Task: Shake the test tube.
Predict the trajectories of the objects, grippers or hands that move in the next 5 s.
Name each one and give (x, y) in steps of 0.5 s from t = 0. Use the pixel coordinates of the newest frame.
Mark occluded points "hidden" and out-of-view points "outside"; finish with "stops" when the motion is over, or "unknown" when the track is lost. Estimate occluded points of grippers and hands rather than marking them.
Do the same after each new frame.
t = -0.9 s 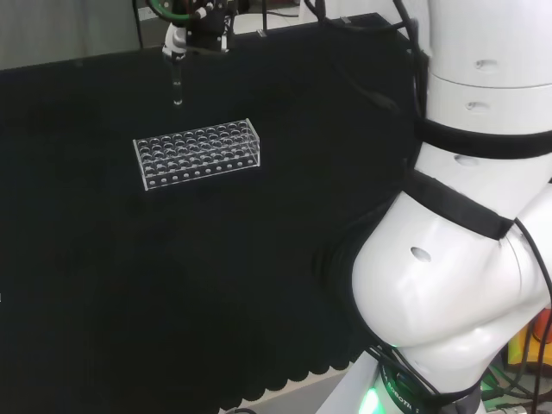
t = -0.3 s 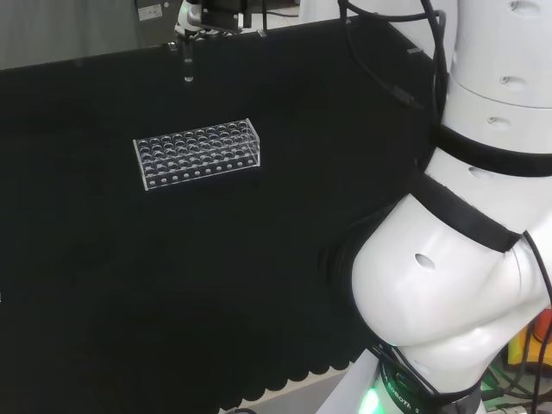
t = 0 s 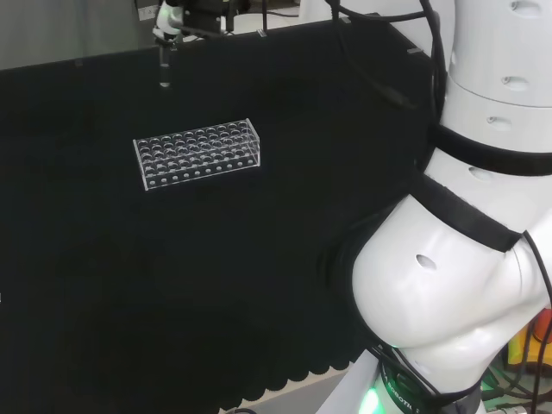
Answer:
clear test tube: (165, 63) (166, 63) (250, 56) (275, 51) (249, 55) (196, 64) (190, 67) (241, 63) (262, 57) (264, 56) (196, 69)
robot's hand: (173, 38) (178, 37) (261, 33) (305, 26) (261, 34) (191, 41) (185, 45) (255, 39) (310, 26) (273, 33) (196, 45)

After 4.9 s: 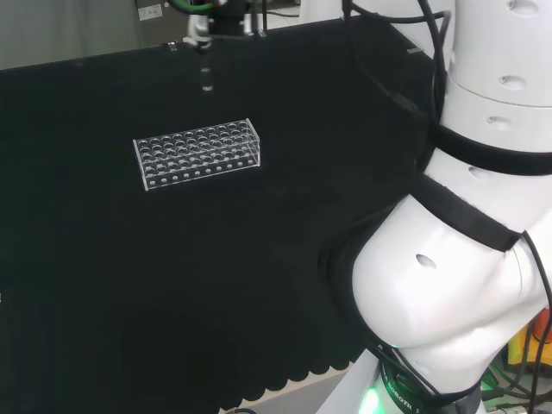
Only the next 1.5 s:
clear test tube: (205, 67) (158, 74) (223, 64) (288, 53)
robot's hand: (212, 44) (164, 50) (221, 52) (291, 32)

